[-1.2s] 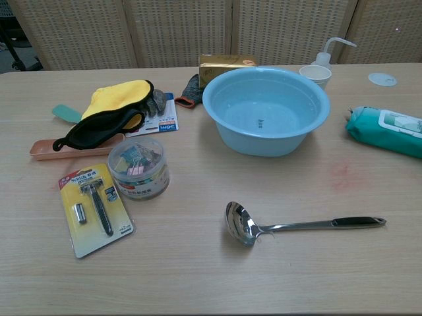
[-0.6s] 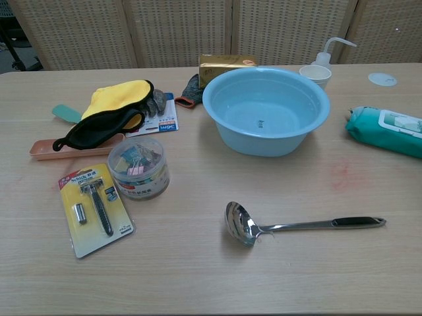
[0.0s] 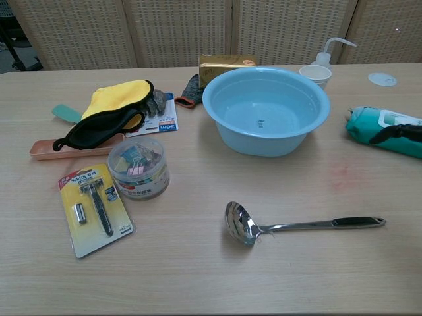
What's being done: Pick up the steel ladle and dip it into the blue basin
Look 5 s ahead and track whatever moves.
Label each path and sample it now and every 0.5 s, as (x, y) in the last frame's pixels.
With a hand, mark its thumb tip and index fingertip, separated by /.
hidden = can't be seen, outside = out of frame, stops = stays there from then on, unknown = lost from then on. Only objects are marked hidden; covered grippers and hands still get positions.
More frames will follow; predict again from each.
steel ladle with black handle: (293, 226) (293, 226) (293, 226) (293, 226) (293, 226) (293, 226) (293, 225) (294, 228) (292, 215) (284, 183) (276, 114)
right robot hand: (421, 188)/(370, 142) (352, 234)/(320, 190) (341, 234)/(316, 197) (337, 235)/(318, 204) (339, 232)/(324, 208) (340, 228)/(330, 211) (340, 227)/(334, 218) (341, 223)/(337, 218) (343, 204)/(337, 197) (343, 168)/(336, 160) (336, 98)/(331, 91)

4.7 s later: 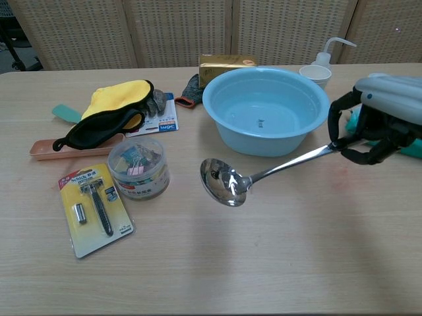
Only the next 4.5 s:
steel ladle with black handle: (280, 168) (279, 87) (296, 55) (300, 70) (302, 82) (301, 90) (295, 102) (298, 106) (302, 86) (297, 74)
right robot hand: (342, 151)/(335, 144) (338, 71)/(333, 65) (352, 39)/(347, 31) (346, 53)/(342, 46) (342, 64)/(337, 56) (336, 74)/(332, 67) (335, 88)/(330, 82) (345, 87)/(340, 80) (350, 65)/(345, 58) (346, 51)/(342, 45)

